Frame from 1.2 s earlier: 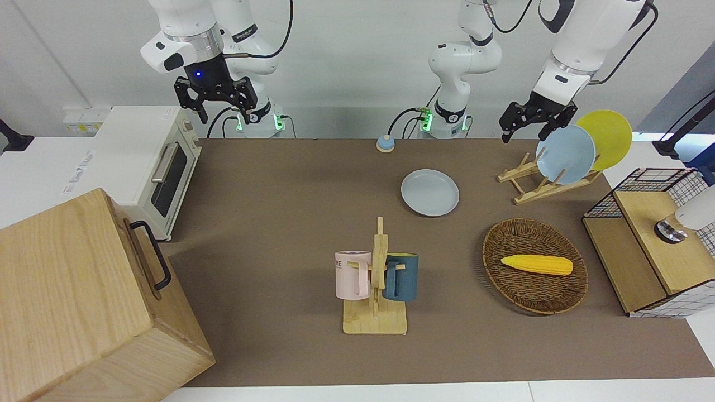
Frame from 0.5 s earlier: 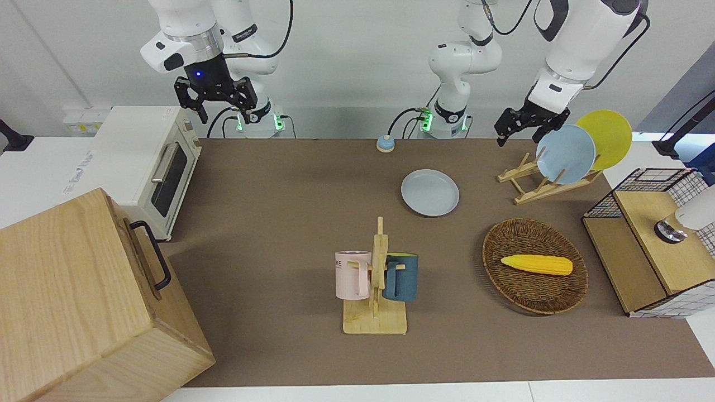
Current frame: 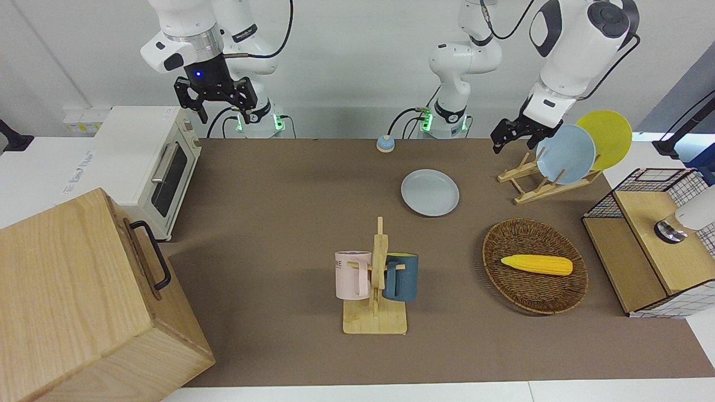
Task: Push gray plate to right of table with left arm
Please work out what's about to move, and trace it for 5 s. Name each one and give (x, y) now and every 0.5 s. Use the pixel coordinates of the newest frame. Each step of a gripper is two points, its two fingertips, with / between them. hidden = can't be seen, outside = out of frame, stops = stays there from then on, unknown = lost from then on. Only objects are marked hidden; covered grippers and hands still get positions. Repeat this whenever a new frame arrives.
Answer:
gray plate: (430, 192) (430, 192) (430, 192) (430, 192) (430, 192) (430, 192) (430, 192) (425, 193) (408, 194) (383, 193) (359, 192)
robot's left gripper: (497, 150)/(528, 146) (486, 168)/(515, 164) (474, 174)/(500, 170) (465, 177)/(486, 173) (450, 180)/(469, 177) (449, 183)/(466, 181) (448, 189)/(462, 187) (451, 189)/(453, 188) (430, 187)/(431, 187) (407, 186)/(408, 185) (381, 186)/(382, 186)

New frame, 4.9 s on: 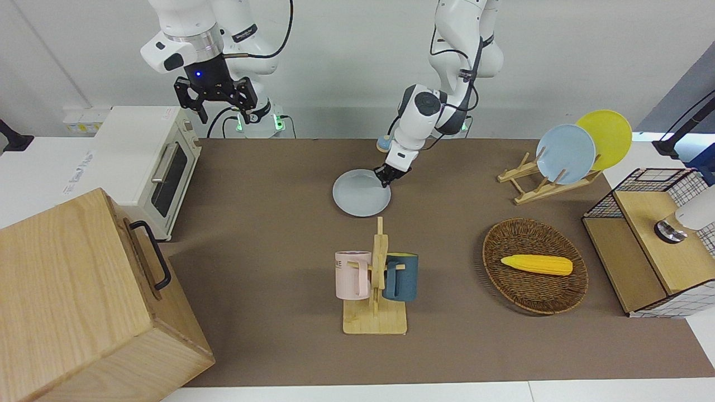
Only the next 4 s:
gray plate: (362, 192) (341, 194) (322, 195) (319, 196) (315, 196) stops
robot's left gripper: (385, 186)/(386, 186) (362, 187)/(362, 186) (345, 188)/(346, 188) (331, 191)/(339, 190) (354, 177)/(378, 171) (434, 165)/(463, 162) (471, 160)/(502, 157) (484, 151)/(516, 147) (494, 149)/(526, 144)

